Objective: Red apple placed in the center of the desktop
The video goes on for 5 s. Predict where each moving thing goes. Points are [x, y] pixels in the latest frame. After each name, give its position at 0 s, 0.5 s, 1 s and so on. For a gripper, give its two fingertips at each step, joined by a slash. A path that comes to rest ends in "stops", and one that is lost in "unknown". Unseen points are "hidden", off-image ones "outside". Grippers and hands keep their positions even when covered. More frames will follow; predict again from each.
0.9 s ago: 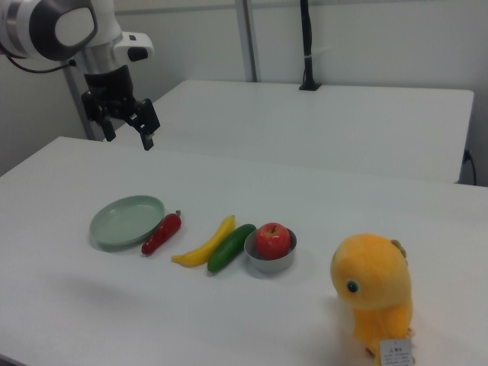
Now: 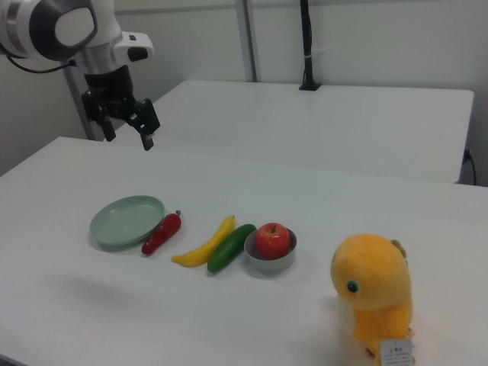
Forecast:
red apple: [273, 242] [273, 242] [273, 242] [273, 242] [273, 242] [273, 242] [273, 242] [271, 233] [268, 223] [266, 214] [217, 230]
gripper: [149, 148]/[114, 140] [149, 148]/[114, 140] [146, 153]/[111, 145] [194, 152]/[157, 146] [247, 167]/[210, 164] [278, 198]/[242, 197] [287, 224]/[250, 224] [288, 239]/[253, 239] [287, 242]/[258, 243] [285, 217]/[255, 219] [234, 204]/[201, 204]

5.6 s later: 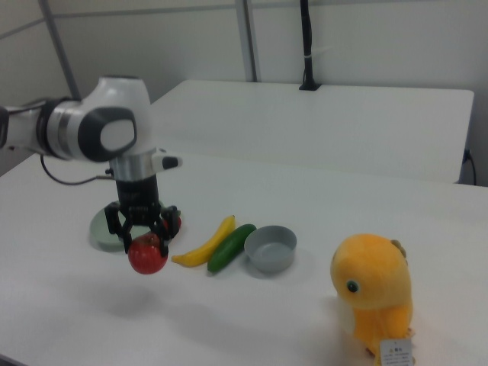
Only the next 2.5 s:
red apple: [148, 254] [155, 261] [161, 269] stops
gripper: [164, 255]/[132, 252] [174, 269]/[147, 266] [176, 272]/[146, 265] [176, 241]/[145, 233] [153, 156]/[123, 147] [146, 143]/[114, 135]

